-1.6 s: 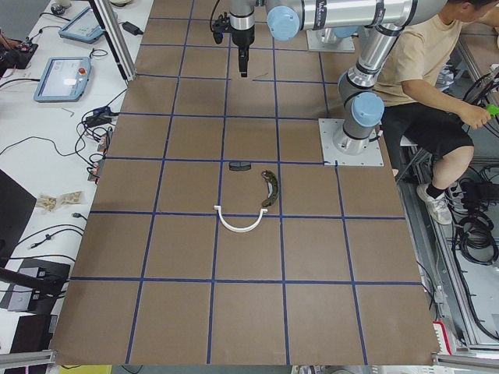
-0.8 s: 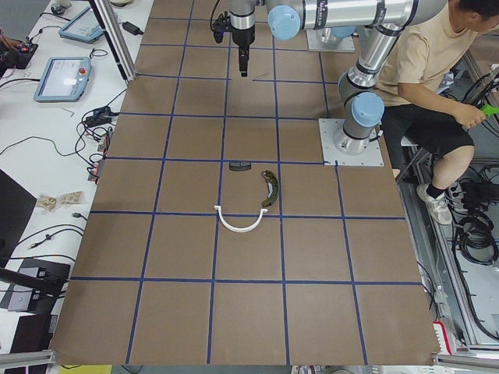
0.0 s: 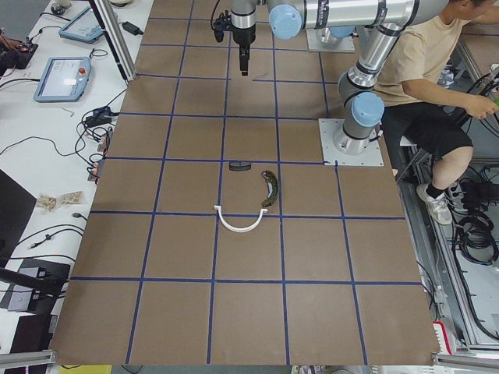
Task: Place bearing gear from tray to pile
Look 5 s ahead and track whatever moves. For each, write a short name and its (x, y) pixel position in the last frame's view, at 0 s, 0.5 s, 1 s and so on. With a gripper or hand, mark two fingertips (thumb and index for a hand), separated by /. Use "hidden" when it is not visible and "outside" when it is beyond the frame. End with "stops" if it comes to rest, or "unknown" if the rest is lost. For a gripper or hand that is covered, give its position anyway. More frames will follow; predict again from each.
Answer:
hand (person's right) on the left: (495, 104)/(497, 111) (496, 103)/(497, 110) (497, 101)/(497, 109) outside outside outside outside outside (497, 95)/(497, 105) stops

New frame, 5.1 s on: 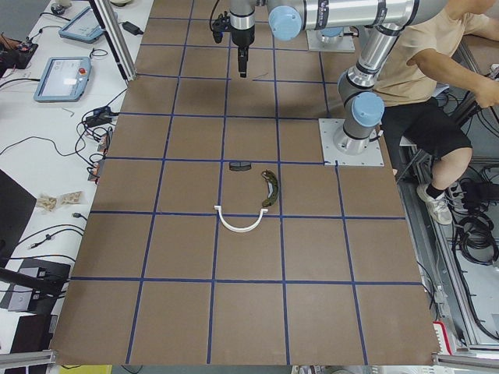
hand (person's right) on the left: (497, 93)/(496, 104) (497, 91)/(495, 102) (497, 88)/(495, 99) (497, 86)/(494, 96) (493, 86)/(488, 98) outside outside outside outside outside outside
robot's left gripper: (243, 78)/(244, 61) (243, 79)/(244, 62) (244, 78)/(245, 62) (243, 79)/(245, 62) (243, 79)/(244, 63) (243, 84)/(243, 68) (245, 83)/(245, 69) (243, 85)/(244, 72) (243, 90)/(244, 77) (243, 92)/(244, 80) (243, 91)/(244, 85)
robot's right gripper: outside (231, 36)/(231, 34) (243, 74)/(244, 72) (238, 75)/(238, 69) (224, 44)/(222, 34) (226, 5)/outside outside outside outside outside outside

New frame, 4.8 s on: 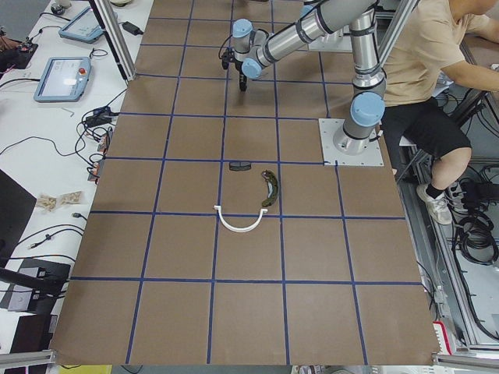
small black bearing gear: (244, 87) (238, 88) (232, 89) (220, 103) (217, 124) (226, 149) (235, 174) (240, 182) (243, 181) stops
hand (person's right) on the left: outside outside outside outside outside outside (497, 104)/(497, 116) (493, 104)/(492, 115) (486, 103)/(485, 114) (478, 103)/(478, 112) (440, 100)/(437, 110)
robot's left gripper: (243, 92)/(244, 83) (243, 88)/(243, 84) (234, 92)/(234, 87) (221, 98)/(222, 93) (218, 135)/(219, 129) (234, 174)/(234, 167) (242, 179)/(243, 173) (243, 182)/(244, 175) (244, 186)/(245, 174) (234, 172)/(235, 153) (227, 119)/(229, 102)
robot's right gripper: outside outside outside (226, 1)/outside (237, 39)/(236, 37) (250, 80)/(250, 77) (246, 85)/(246, 76) (232, 35)/(231, 24) outside outside outside

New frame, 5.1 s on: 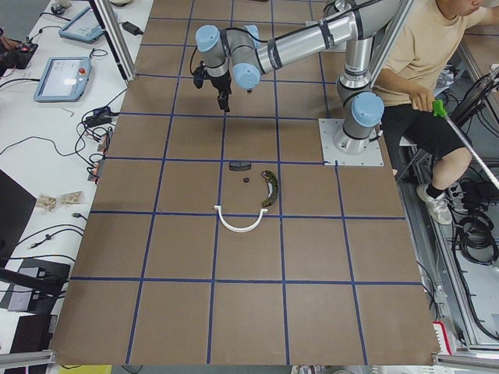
small black bearing gear: (249, 90) (249, 90) (249, 90) (249, 90) (249, 90) (248, 90) (235, 93) (228, 109) (232, 146) (235, 165) (239, 179)
hand (person's right) on the left: (433, 100)/(430, 110) (436, 107)/(432, 117) (439, 114)/(434, 124) (440, 120)/(435, 130) (436, 123)/(432, 131) (431, 126)/(426, 133) (437, 119)/(435, 129) (440, 115)/(441, 127) (439, 115)/(441, 127) (444, 108)/(445, 118) (450, 98)/(450, 107)
hand (person's left) on the right: outside outside outside (436, 129)/(429, 135) (435, 128)/(428, 135) (442, 123)/(436, 130) (444, 121)/(437, 129) stops
robot's left gripper: (228, 112)/(229, 96) (239, 93)/(239, 79) (247, 94)/(246, 81) (252, 95)/(250, 83) (251, 95)/(250, 86) (249, 92)/(248, 89) (237, 89)/(237, 86) (227, 111)/(227, 107) (233, 148)/(233, 143) (241, 173)/(241, 168) (244, 186)/(244, 181)

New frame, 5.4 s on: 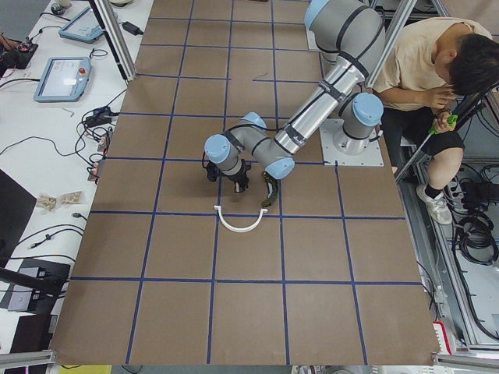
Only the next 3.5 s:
hand (person's right) on the left: (454, 91)/(455, 98) (455, 92)/(457, 98) (453, 89)/(456, 97) (451, 86)/(454, 95) (454, 91)/(457, 100) (459, 99)/(461, 106) (463, 108)/(463, 115) (466, 115)/(465, 122)
robot's left gripper: (246, 187)/(247, 182) (247, 187)/(247, 182) (246, 192)/(247, 178) (237, 183)/(239, 162) (222, 125)/(225, 106) (225, 84)/(231, 68) (242, 76)/(246, 60) (249, 74)/(252, 58)

